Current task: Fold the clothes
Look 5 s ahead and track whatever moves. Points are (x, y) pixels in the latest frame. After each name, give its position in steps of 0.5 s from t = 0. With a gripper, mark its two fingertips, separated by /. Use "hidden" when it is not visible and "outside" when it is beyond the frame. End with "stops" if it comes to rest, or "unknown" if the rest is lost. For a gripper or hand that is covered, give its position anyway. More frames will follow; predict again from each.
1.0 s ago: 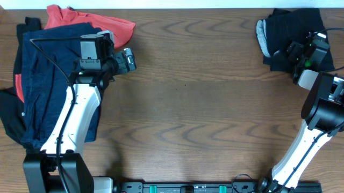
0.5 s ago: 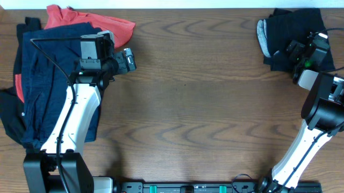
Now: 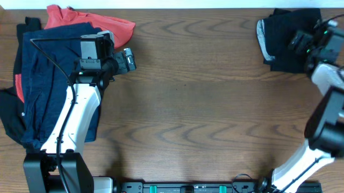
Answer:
folded black shorts: (295, 41) (295, 41) (296, 39) (301, 36) (304, 34) (303, 33) (303, 33) (304, 34) stops
robot's right gripper: (297, 32)/(321, 40) (267, 63)/(280, 67) (271, 64)/(283, 68) (282, 60)/(294, 65) (284, 59)/(295, 63) (275, 54)/(287, 58) (281, 55)/(294, 60) (277, 56)/(299, 63) (306, 15)/(342, 19) (297, 38)/(339, 29) (289, 61)/(323, 64)

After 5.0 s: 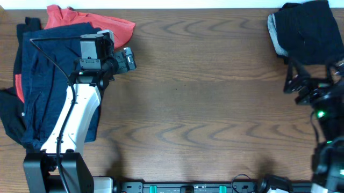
robot's left gripper: (108, 57)/(133, 53) (108, 57)/(133, 53) (108, 57)/(133, 53) (108, 57)/(133, 53) (108, 57)/(133, 53) (109, 63)/(133, 58) (106, 87)/(132, 89) (96, 104)/(124, 105) (95, 109)/(124, 110) stops
robot's right gripper: (289, 61)/(323, 64) (260, 93)/(294, 89) (250, 106)/(281, 101) (247, 109)/(277, 105) stops

